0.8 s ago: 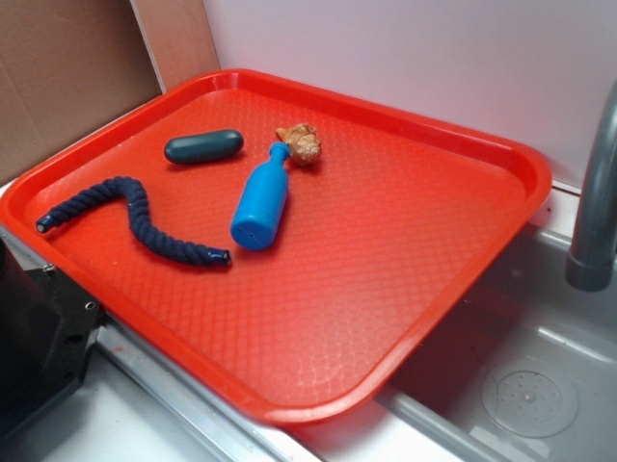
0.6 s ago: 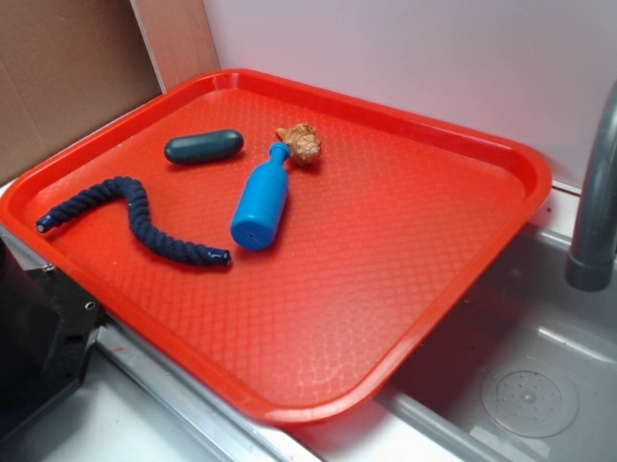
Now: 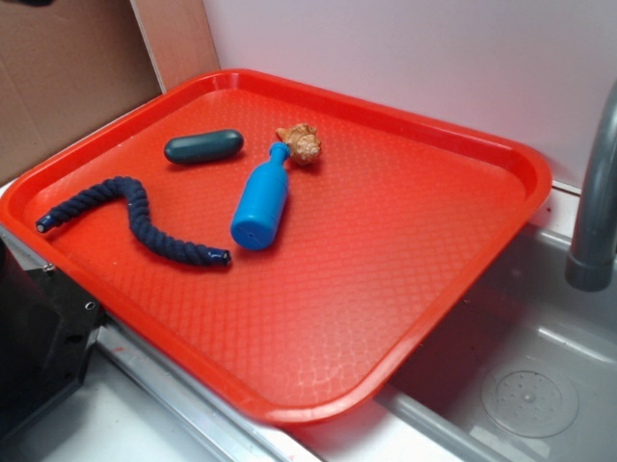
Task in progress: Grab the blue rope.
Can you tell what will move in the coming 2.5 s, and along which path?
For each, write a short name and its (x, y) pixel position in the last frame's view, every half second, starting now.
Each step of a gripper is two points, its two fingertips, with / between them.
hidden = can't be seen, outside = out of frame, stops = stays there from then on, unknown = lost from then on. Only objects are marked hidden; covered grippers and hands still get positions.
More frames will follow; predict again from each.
black robot gripper: outside (19, 45)/(61, 40) (66, 129)/(118, 115) (107, 205)/(164, 183) (118, 225)/(166, 205) (130, 222)/(156, 214)

